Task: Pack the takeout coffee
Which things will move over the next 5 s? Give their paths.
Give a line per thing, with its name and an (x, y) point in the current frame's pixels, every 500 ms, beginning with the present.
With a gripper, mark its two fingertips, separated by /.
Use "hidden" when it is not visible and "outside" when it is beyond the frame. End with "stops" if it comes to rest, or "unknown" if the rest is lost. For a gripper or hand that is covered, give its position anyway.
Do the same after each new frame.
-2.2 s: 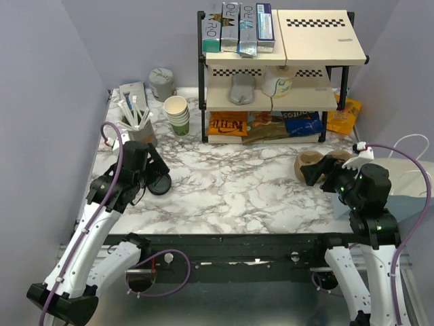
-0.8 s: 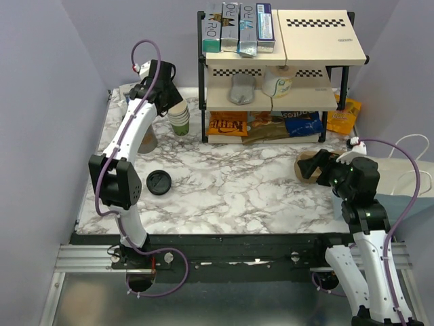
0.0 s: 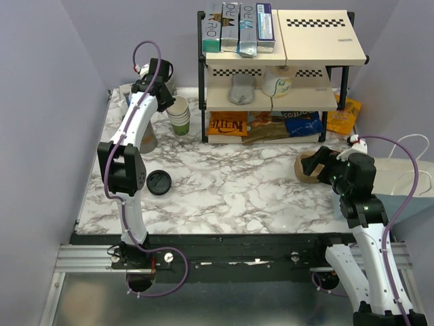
green paper cup: (178, 111) (178, 109) (176, 101) (187, 127) (220, 161) (233, 170) stops
robot's left gripper: (163, 107)/(166, 106) (166, 107)/(166, 107) (163, 95)/(163, 95) (156, 121)/(156, 121) (213, 164)/(213, 164) (225, 167)/(225, 167) (196, 162)/(218, 158) (135, 188)/(150, 175) (143, 185)/(148, 180) (145, 185)/(147, 183) (146, 185)/(146, 185)
robot's right gripper: (304, 159)/(325, 166) (305, 159)/(325, 166) (304, 159)/(325, 165) (296, 160)/(315, 162) (295, 164)/(314, 165) (298, 166)/(317, 169) stops

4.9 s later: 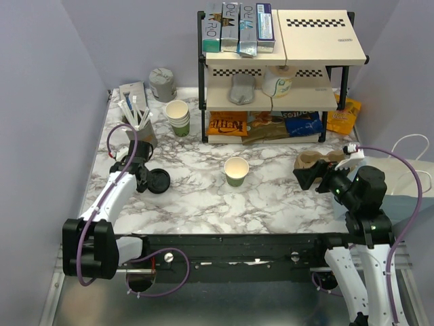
black cup lid: (158, 181) (159, 179) (165, 169) (180, 170) (189, 178) (189, 181) (189, 181) (202, 178) (233, 170) (240, 167) (241, 166)
robot's left gripper: (147, 185)/(147, 185) (148, 182)/(148, 182) (150, 178)/(150, 178) (172, 174)/(172, 174) (176, 185)/(176, 185) (177, 189)/(177, 189) (172, 185)/(181, 175) (162, 149)/(176, 133) (197, 158)/(214, 148) (212, 163)/(228, 154) (217, 165)/(234, 157)
robot's right gripper: (296, 169)/(316, 168) (296, 169)/(316, 168) (274, 177)/(289, 167) (219, 201)/(221, 174) (199, 196)/(194, 175) (192, 191)/(187, 176) (191, 188)/(190, 187) (210, 182)/(211, 180) (239, 169)/(239, 168) (241, 165)/(242, 166) (242, 163)/(243, 163)

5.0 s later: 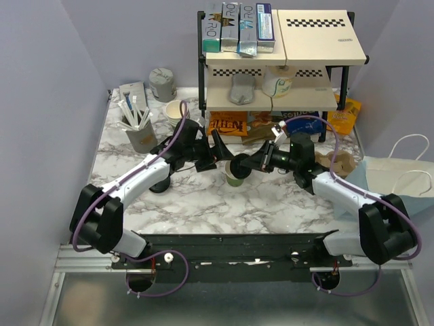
robot's left gripper: (217, 165)/(234, 157) (222, 166)/(238, 158) (220, 169)/(238, 163) (221, 168)/(238, 162) (221, 170)/(238, 164) (223, 170)/(240, 164) (224, 168)/(241, 162) (225, 167)/(239, 162) (226, 169)/(236, 165) (228, 168)/(235, 165) (225, 171)/(235, 166)
robot's right gripper: (242, 163)/(243, 163) (242, 160)/(243, 161) (242, 163)/(244, 164) (244, 162)/(248, 164) (246, 166)/(251, 168) stops

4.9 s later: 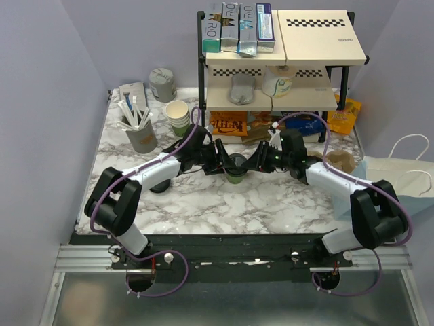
green paper cup: (236, 169) (235, 168) (241, 164) (252, 161) (266, 156) (274, 155) stops
black cup lid: (237, 164) (236, 163) (243, 159) (253, 155) (268, 151) (276, 150) stops
cream shelf rack with goods: (278, 76) (278, 76) (278, 76) (282, 74) (291, 72) (297, 71) stops
robot's left gripper: (225, 171)/(235, 166) (226, 170)/(235, 165) (232, 160)/(241, 157) (242, 156)/(250, 153) (262, 150)/(271, 146) (260, 155)/(274, 150) (253, 149)/(272, 145) (234, 154)/(254, 151) (206, 171)/(227, 169) (202, 170)/(222, 168) (201, 170)/(222, 168)
robot's right gripper: (244, 166)/(248, 168) (244, 164)/(248, 165) (247, 162)/(254, 163) (257, 157)/(263, 159) (281, 149)/(287, 151) (281, 150)/(292, 154) (281, 150)/(294, 155) (299, 147)/(317, 153) (301, 160)/(313, 162) (298, 163)/(308, 165) (300, 165)/(304, 166)

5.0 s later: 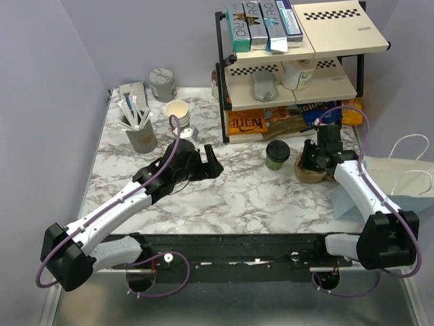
brown pulp cup carrier: (324, 166) (324, 166) (322, 167) (309, 178) (288, 201) (277, 208) (275, 210) (275, 210) (275, 208) stops
brown pulp cup carrier: (324, 168) (324, 168) (322, 169) (309, 180) (288, 203) (277, 210) (275, 212) (275, 212) (275, 210) stops
robot's left gripper: (201, 170)/(222, 168) (203, 170)/(223, 168) (203, 170)/(224, 168) (205, 173)/(225, 171) (203, 177)/(223, 175) (218, 186)/(235, 186) (224, 192)/(241, 193) (225, 195)/(241, 196) (231, 204)/(247, 206) (233, 210)/(249, 209) (235, 210)/(249, 207)
robot's right gripper: (300, 165)/(304, 166) (297, 165)/(303, 166) (300, 166)/(303, 166) (285, 183)/(285, 183) (266, 214)/(267, 214) (257, 219)/(261, 218) (254, 220)/(259, 218) (256, 219)/(257, 218) (256, 218)/(258, 217) (254, 214)/(256, 214) (253, 214)/(255, 213)

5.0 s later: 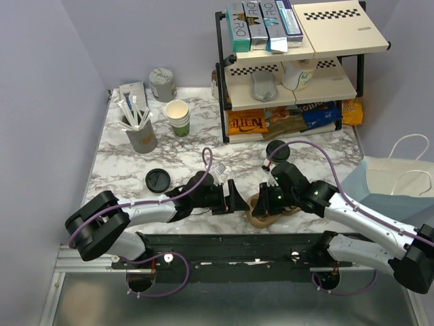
brown pulp cup carrier: (274, 206) (274, 206) (273, 205) (273, 204) (273, 202) (272, 199) (270, 191) (267, 186) (264, 170) (255, 164) (225, 166)
brown pulp cup carrier: (274, 208) (274, 208) (273, 207) (273, 207) (272, 206) (271, 204) (265, 199) (265, 200) (264, 198) stops
robot's left gripper: (235, 210)/(249, 207) (234, 211)/(248, 207) (234, 210)/(248, 206) (234, 210)/(248, 206) (237, 210)/(251, 205) (238, 213)/(252, 208) (241, 207)/(256, 203) (242, 207)/(247, 205) (240, 206)/(248, 204) (227, 194)/(246, 190) (159, 188)/(177, 174)
robot's right gripper: (253, 214)/(255, 213) (253, 213)/(255, 213) (252, 213)/(254, 213) (253, 212)/(255, 212) (253, 211)/(254, 211) (253, 208)/(254, 207) (259, 199)/(260, 198) (259, 198)/(259, 197) (257, 192)/(257, 192) (258, 183)/(258, 183) (215, 190)/(215, 190)

